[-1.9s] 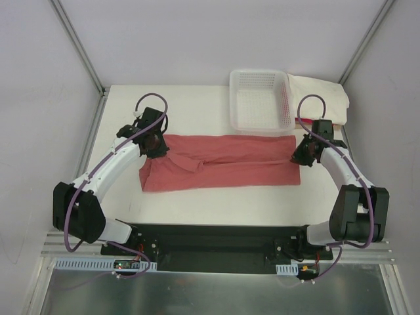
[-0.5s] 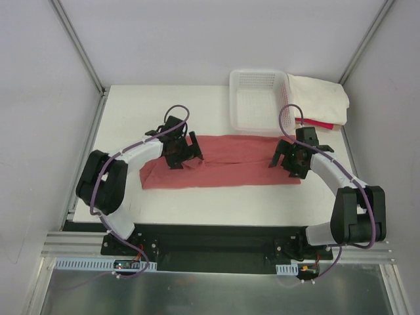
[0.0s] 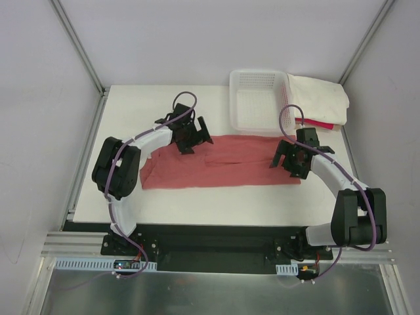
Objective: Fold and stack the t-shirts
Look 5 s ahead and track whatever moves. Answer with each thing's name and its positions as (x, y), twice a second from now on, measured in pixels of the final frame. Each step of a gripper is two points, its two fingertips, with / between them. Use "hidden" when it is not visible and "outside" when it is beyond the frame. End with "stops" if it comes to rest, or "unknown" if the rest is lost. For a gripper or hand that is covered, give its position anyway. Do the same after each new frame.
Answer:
salmon-red t-shirt: (220, 161) (220, 161) (220, 161) (217, 163) (210, 157) (202, 153) (199, 152) stops
robot's left gripper: (195, 152)/(213, 142) (195, 142)/(214, 134) (179, 176)/(198, 167) (177, 158)/(192, 145) (184, 120)/(198, 109) (178, 112)/(191, 101) (177, 103)/(193, 93) (168, 185)/(189, 180) (163, 216)/(182, 209) (175, 216)/(181, 214) (179, 218)/(179, 218)
robot's right gripper: (271, 166)/(290, 175) (272, 162)/(291, 170) (262, 151)/(280, 158) (243, 178)/(261, 182) (203, 199)/(222, 198) (183, 205)/(200, 202) (191, 195)/(207, 185) (231, 201)/(251, 194) (223, 214)/(241, 211) (224, 211)/(234, 210) (232, 213)/(232, 213)

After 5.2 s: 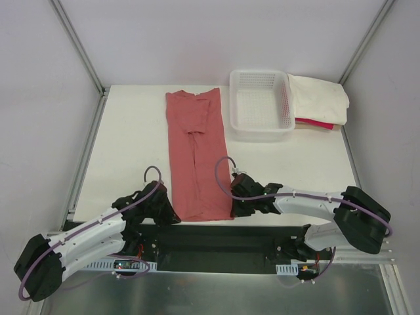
salmon-red t-shirt: (198, 156) (198, 154) (198, 139) (197, 134) stops
robot's left gripper: (179, 221)/(179, 221) (181, 207)/(181, 207) (173, 166)/(173, 165) (174, 142)/(175, 142) (175, 140)/(176, 140) (167, 144)/(186, 135) (176, 163)/(193, 153) (178, 172)/(194, 162) (178, 172)/(194, 162) (169, 166)/(187, 157) (162, 186)/(180, 175)
robot's right gripper: (231, 216)/(231, 216) (227, 201)/(227, 201) (223, 158)/(223, 158) (222, 140)/(222, 140) (223, 136)/(224, 136) (214, 139)/(224, 139) (199, 146)/(217, 145) (198, 148)/(216, 148) (193, 122)/(211, 122) (210, 131)/(229, 129) (222, 169)/(239, 172)

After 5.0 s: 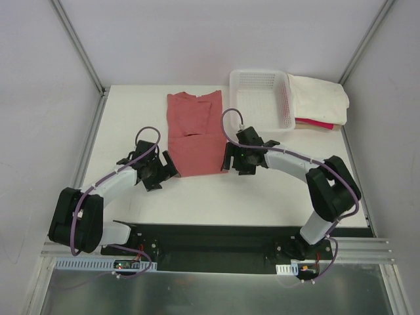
salmon-red t-shirt: (197, 134) (197, 136) (198, 144) (203, 167) (203, 170) (202, 171) (202, 168) (202, 161) (201, 158) stops
robot's left gripper: (162, 186)/(180, 175) (171, 175)/(177, 171) (171, 188)/(172, 188) (167, 192)/(167, 191) (161, 182)/(161, 182) (162, 171)/(163, 171) (167, 148)/(168, 147) (174, 134)/(175, 134) (173, 133)/(176, 131) (170, 132)/(188, 124) (176, 158)/(193, 151)
robot's right gripper: (222, 170)/(238, 173) (223, 168)/(228, 169) (228, 187)/(228, 187) (234, 204)/(234, 204) (236, 196)/(236, 196) (237, 182)/(237, 182) (237, 158)/(237, 158) (238, 147)/(238, 147) (239, 144)/(243, 145) (223, 146)/(241, 148) (203, 140)/(221, 141)

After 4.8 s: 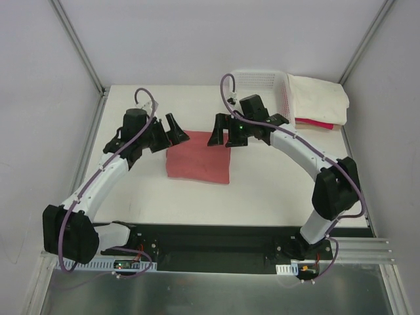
salmon-red t-shirt: (199, 156) (199, 156) (201, 159) (200, 161) (200, 161) (200, 160) (198, 160) (202, 168) (234, 163) (258, 144) (262, 123)
robot's left gripper: (171, 143)/(189, 137) (178, 170)/(194, 161) (179, 178)/(195, 170) (173, 172)/(190, 166) (172, 164)/(190, 155) (175, 165)/(193, 157) (166, 155)/(184, 148) (158, 164)/(177, 157) stops
robot's right gripper: (209, 144)/(226, 145) (199, 138)/(217, 139) (201, 143)/(219, 142) (210, 146)/(230, 139) (219, 159)/(240, 157) (216, 157)/(236, 158) (214, 159)/(223, 159) (222, 168)/(222, 168) (260, 160)/(260, 160) (267, 132)/(267, 132) (270, 111)/(270, 111)

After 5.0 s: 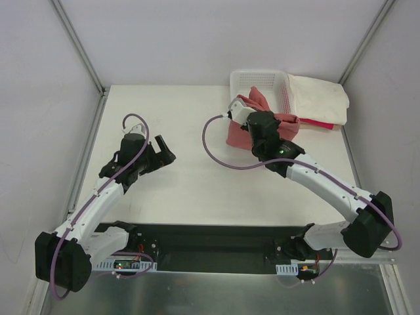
salmon-red t-shirt: (261, 124) (279, 89) (287, 74) (294, 83) (302, 92) (308, 89) (315, 91) (319, 94) (320, 96) stops
robot's right gripper: (269, 113)/(269, 112) (295, 77)/(295, 77) (302, 62)/(303, 62) (307, 69)/(307, 69) (323, 80)/(323, 80) (332, 80)/(332, 80) (341, 87)/(342, 87) (344, 92)/(344, 92) (337, 93)/(348, 96) (326, 88)/(350, 95) (282, 104)/(304, 105)

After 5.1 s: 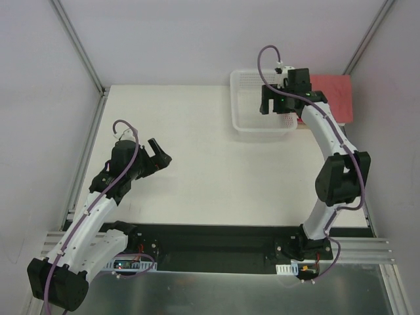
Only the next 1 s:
robot's right gripper: (262, 110)/(282, 108) (234, 116)/(253, 111) (243, 115)/(265, 111)

